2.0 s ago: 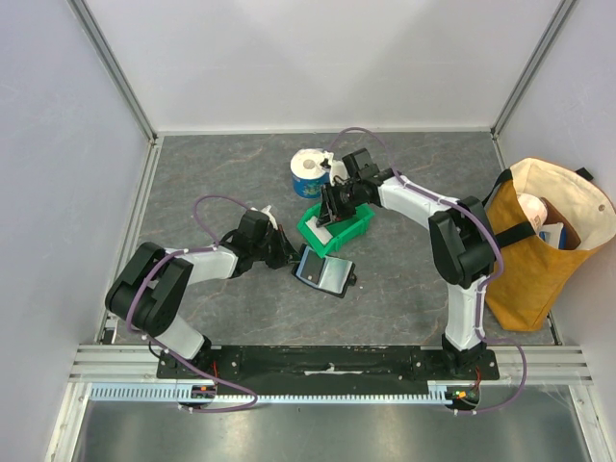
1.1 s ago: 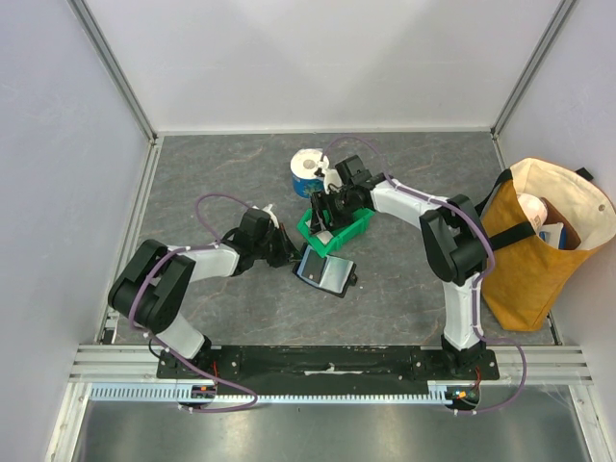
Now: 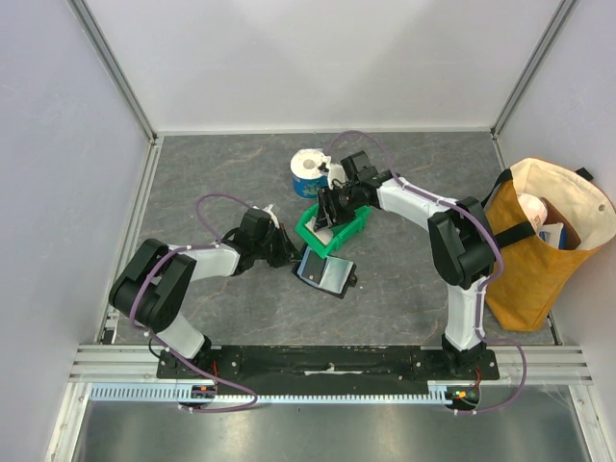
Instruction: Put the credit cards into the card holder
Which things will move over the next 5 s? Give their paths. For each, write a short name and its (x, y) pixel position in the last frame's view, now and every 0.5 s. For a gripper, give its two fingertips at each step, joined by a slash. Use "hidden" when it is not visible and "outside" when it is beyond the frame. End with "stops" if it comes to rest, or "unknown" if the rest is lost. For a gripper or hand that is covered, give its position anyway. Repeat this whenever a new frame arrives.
robot's right gripper: (316, 229)/(324, 227) (319, 228)/(321, 228) (323, 222)/(323, 222) (323, 223)/(323, 223) (321, 225)/(322, 224) (321, 225)/(322, 224) (321, 224)/(322, 224) (324, 222)/(325, 222) stops

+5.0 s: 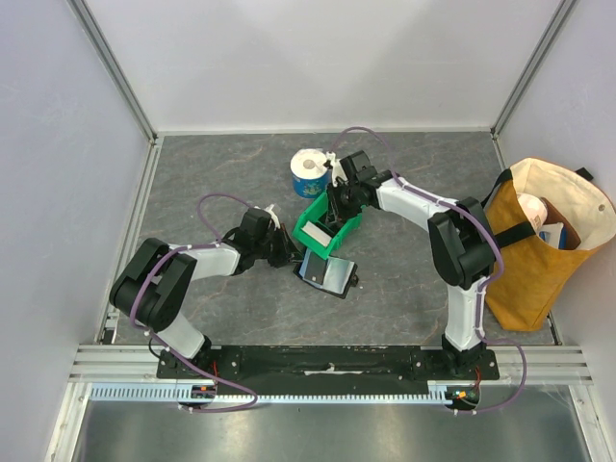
robot's right gripper: (329, 221)/(332, 220) (316, 220)/(332, 216) (311, 230)/(326, 226) (315, 230)/(322, 228) (313, 227)/(327, 223) (311, 237)/(326, 231) (312, 233)/(326, 228) (314, 230)/(323, 227) (317, 227)/(323, 225) (313, 226)/(329, 222) (312, 233)/(324, 229)

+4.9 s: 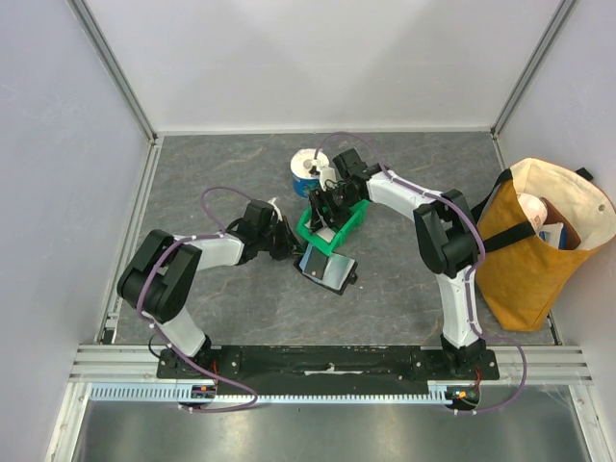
black credit card: (327, 225) (327, 225) (326, 221) (338, 211) (351, 201) (361, 223) (369, 251) (375, 271) (375, 271) (338, 273) (319, 281)
black folding card holder: (325, 269) (325, 269) (325, 269) (323, 272) (321, 276) (319, 282) (317, 288) (316, 293) (315, 296) (315, 309) (313, 310)
robot's left gripper: (306, 252)/(306, 252) (306, 252)/(306, 252) (306, 252)/(306, 252) (306, 252)/(306, 252) (302, 260)/(302, 260) (295, 278)/(295, 278) (295, 279)/(295, 279) (295, 279)/(295, 279) (294, 283)/(294, 283) (291, 300)/(291, 300) (290, 299)/(290, 299)
robot's right gripper: (311, 233)/(324, 229) (313, 230)/(324, 226) (320, 225)/(323, 224) (329, 217)/(329, 217) (346, 190)/(346, 190) (378, 250)/(378, 250) (373, 257)/(375, 257) (372, 258)/(373, 258) (373, 260)/(373, 260) (343, 259)/(343, 259) (306, 289)/(306, 289)

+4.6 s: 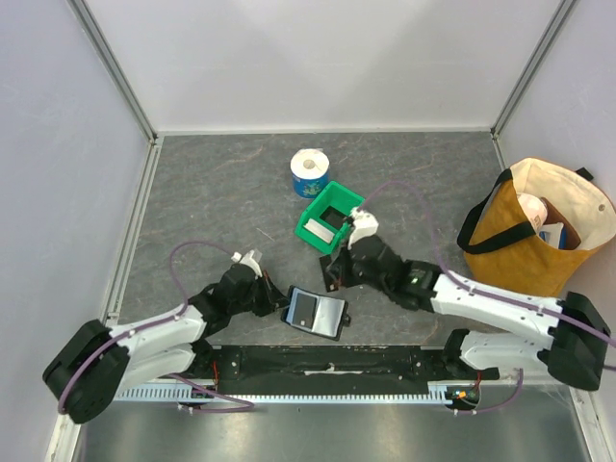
black credit card: (328, 273) (316, 283) (303, 293) (297, 297) hidden hidden hidden hidden hidden hidden hidden
black folding card holder: (315, 313) (313, 309) (311, 304) (310, 302) (309, 302) (308, 302) (307, 303) stops
robot's right gripper: (329, 268)/(329, 268) (307, 287)/(307, 287) (293, 279)/(293, 279) (291, 283)/(291, 283) (288, 284)/(288, 284) (288, 290)/(288, 290) (289, 292)/(289, 292) (290, 289)/(290, 289) (289, 285)/(289, 285) (291, 291)/(291, 291) (290, 295)/(290, 295)

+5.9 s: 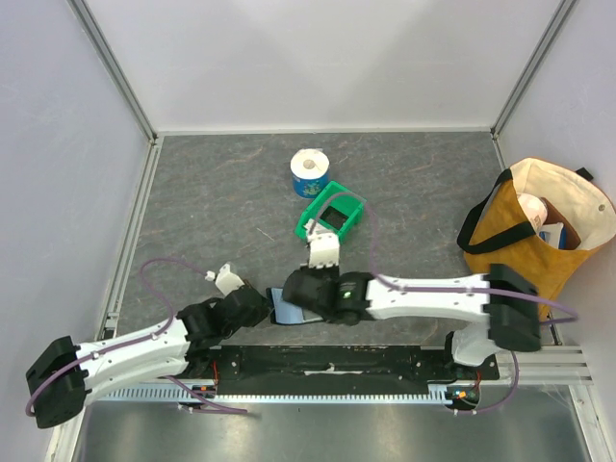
black credit card: hidden (312, 298) (318, 294) (327, 293) (332, 304) (332, 309) (331, 311) (325, 309) (319, 308) (315, 307) (310, 307)
black folding card holder: (300, 306) (307, 302) (317, 303) (324, 309) (327, 310) (327, 311) (327, 311) stops
robot's left gripper: (274, 303)/(274, 303) (279, 301)/(279, 301) (293, 299)/(293, 299) (301, 302)/(301, 302) stops
robot's right gripper: (315, 278)/(315, 278) (308, 290)/(308, 290) (318, 290)/(318, 290) (332, 290)/(332, 290) (335, 299)/(335, 299) (336, 305)/(336, 305) (331, 307)/(331, 307) (329, 303)/(329, 303) (320, 301)/(326, 304) (317, 298)/(328, 302) (317, 302)/(321, 303)

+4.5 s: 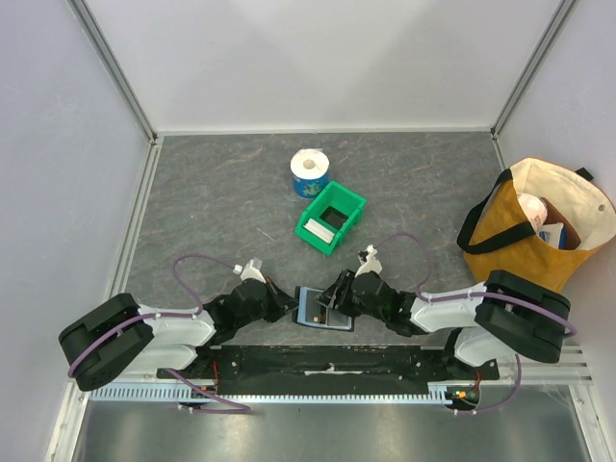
black credit card: (315, 307) (310, 307) (306, 306) (307, 305) (310, 305) (310, 305) (308, 303) (301, 299) stops
black folding card holder: (324, 309) (323, 308) (321, 307) (320, 307) (320, 307) (322, 306) (321, 304) (314, 299) stops
green plastic bin: (330, 218) (330, 218) (330, 218) (330, 218) (330, 218) (330, 218) (330, 218) (330, 218) (332, 220) (335, 225) (338, 227)
robot's left gripper: (301, 302)/(301, 302) (300, 302)/(300, 302) (299, 302)/(299, 302) (293, 303)/(296, 301) (290, 304)/(299, 301) (297, 304)/(298, 304) (298, 301)/(298, 301) (286, 298)/(286, 298) stops
robot's right gripper: (316, 299)/(327, 302) (317, 302)/(321, 303) (312, 302)/(316, 304) (321, 295)/(332, 297) (330, 302)/(336, 302) (338, 291)/(341, 291) (337, 291)/(344, 290) (332, 216)/(348, 215) (332, 212)/(348, 210) (342, 225)/(359, 222) (323, 217)/(344, 214)

